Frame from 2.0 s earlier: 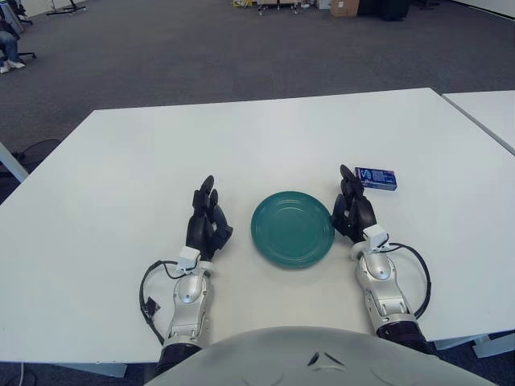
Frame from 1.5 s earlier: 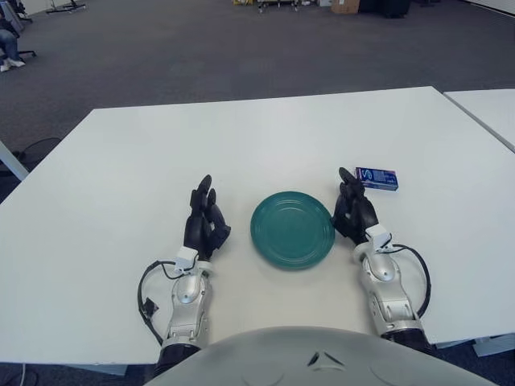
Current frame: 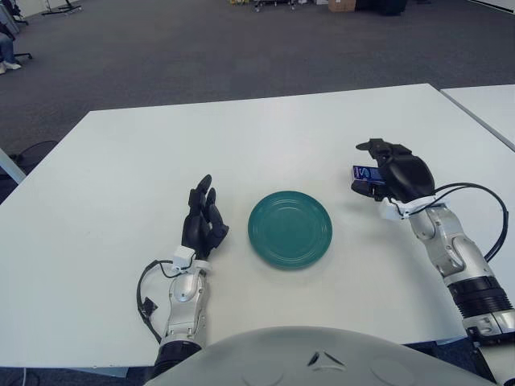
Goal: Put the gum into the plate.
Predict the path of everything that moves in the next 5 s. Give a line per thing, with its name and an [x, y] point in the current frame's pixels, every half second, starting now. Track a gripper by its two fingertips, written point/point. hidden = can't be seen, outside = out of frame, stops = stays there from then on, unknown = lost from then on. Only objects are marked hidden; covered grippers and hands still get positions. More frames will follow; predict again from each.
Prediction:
blue gum pack: [373, 177] [373, 176] [374, 171] [375, 165] stops
right gripper: [352, 187]/[357, 147] [352, 199]/[355, 165] [353, 196]/[356, 163] [355, 190]/[358, 158] [356, 187]/[360, 155] [356, 185]/[360, 153] [357, 184]/[362, 152] [358, 182]/[365, 151] [360, 180]/[369, 150] stops

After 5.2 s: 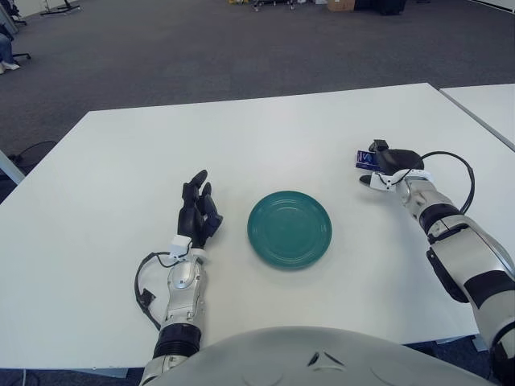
blue gum pack: [376, 162] [374, 162] [371, 163] [372, 168] [372, 173] [373, 175] [371, 176] [368, 165] [340, 167] [311, 195] [294, 230]
right gripper: [360, 179]/[369, 150] [357, 180]/[365, 150] [353, 181]/[360, 155] [354, 183]/[360, 158] [354, 185]/[360, 162] [354, 186]/[360, 163] [356, 189]/[359, 164] [358, 180]/[356, 152] [335, 186]/[325, 155] [313, 215]/[293, 183] [303, 248]/[271, 218]

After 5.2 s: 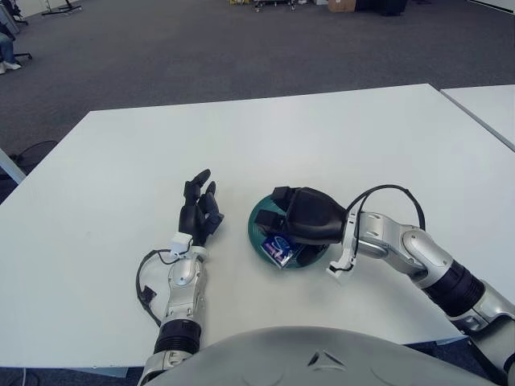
left gripper: [209, 194]/[209, 170] [210, 193]/[209, 170] [211, 192]/[210, 169] [212, 193]/[211, 167] [212, 193]/[211, 167] [210, 192]/[208, 167] [209, 192]/[208, 169] [208, 192]/[208, 170] [207, 194]/[206, 170] [206, 199]/[204, 172] [204, 211]/[200, 181]
right gripper: [299, 261]/[262, 232] [292, 271]/[252, 237] [287, 277]/[243, 238] [288, 272]/[239, 229] [286, 270]/[237, 227] [297, 228]/[254, 175] [314, 199]/[300, 148] [332, 198]/[325, 161] [352, 197]/[347, 166] [357, 201]/[352, 170] [355, 205]/[351, 173]

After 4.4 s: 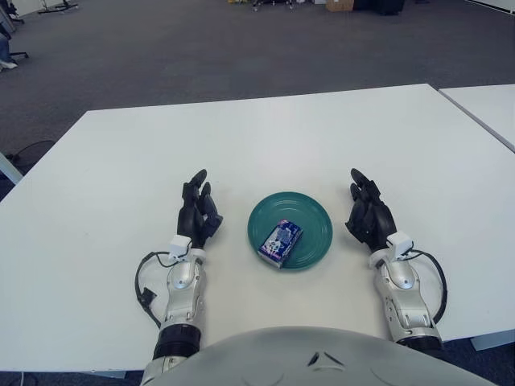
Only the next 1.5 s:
left gripper: [207, 196]/[205, 170] [204, 209]/[200, 180] [204, 216]/[200, 186] [205, 220]/[200, 188]

